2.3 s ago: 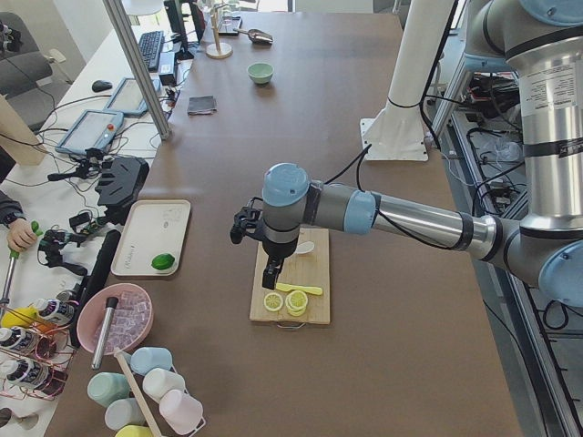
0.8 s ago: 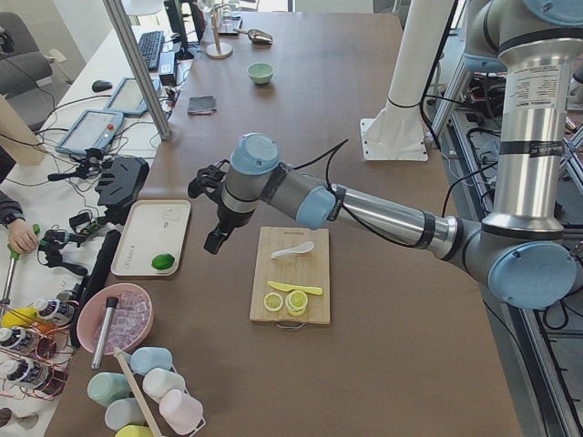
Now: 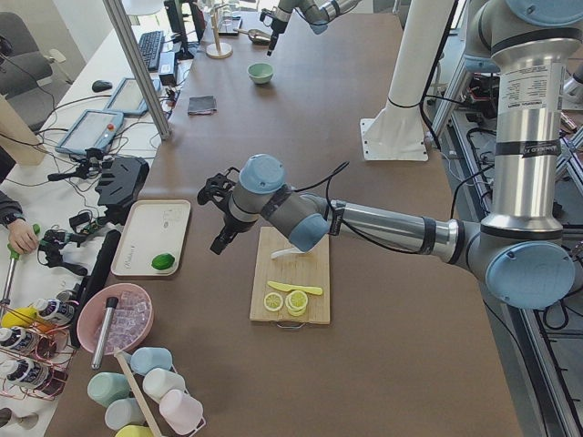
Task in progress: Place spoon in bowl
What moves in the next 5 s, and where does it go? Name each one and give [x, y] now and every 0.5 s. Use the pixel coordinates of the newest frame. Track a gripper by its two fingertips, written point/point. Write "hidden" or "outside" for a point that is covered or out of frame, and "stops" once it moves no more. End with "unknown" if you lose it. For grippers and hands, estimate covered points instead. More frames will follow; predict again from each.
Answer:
light green bowl: [261, 73] [260, 76] [260, 79] [266, 97] [275, 119] [279, 128] stops
robot's left gripper: [218, 250]/[238, 227] [219, 250]/[238, 227] [219, 249]/[239, 227] [220, 249]/[240, 226] [222, 246]/[242, 224] [232, 234]/[247, 211] [254, 230]/[257, 205] [277, 255]/[274, 231] [282, 260]/[278, 240] [282, 260]/[279, 244] [279, 249]/[278, 244]
robot's right gripper: [267, 52]/[268, 44] [263, 67]/[265, 60] [261, 72]/[262, 70] [257, 87]/[257, 87] [276, 116]/[276, 115] [275, 118]/[278, 114] [253, 82]/[257, 74] [253, 34]/[253, 27] [260, 15]/[259, 9] [269, 9]/[268, 3] [277, 3]/outside

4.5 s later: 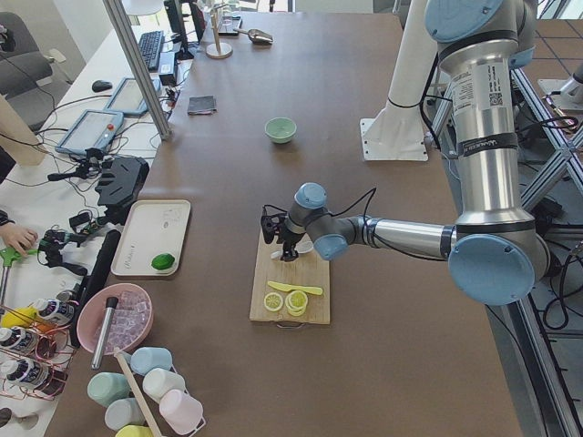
white spoon: [293, 249] [291, 239] [273, 182] [273, 145] [275, 130] [274, 134] hidden hidden hidden [274, 134] [274, 134]
robot's left gripper: [282, 260]/[279, 244] [278, 247]/[278, 243] [259, 187]/[259, 184] [264, 144]/[263, 141] [271, 132]/[269, 124] [279, 146]/[275, 127] [273, 174]/[273, 155] [250, 214]/[259, 194] [241, 249]/[252, 222] [264, 303]/[273, 271] [280, 327]/[285, 294]
robot's right gripper: [269, 9]/[269, 2] [277, 3]/outside [283, 3]/outside [285, 4]/outside [285, 5]/outside [286, 5]/outside [286, 5]/outside [288, 6]/outside [291, 7]/[292, 1] [293, 8]/[294, 2] [297, 10]/[298, 3]

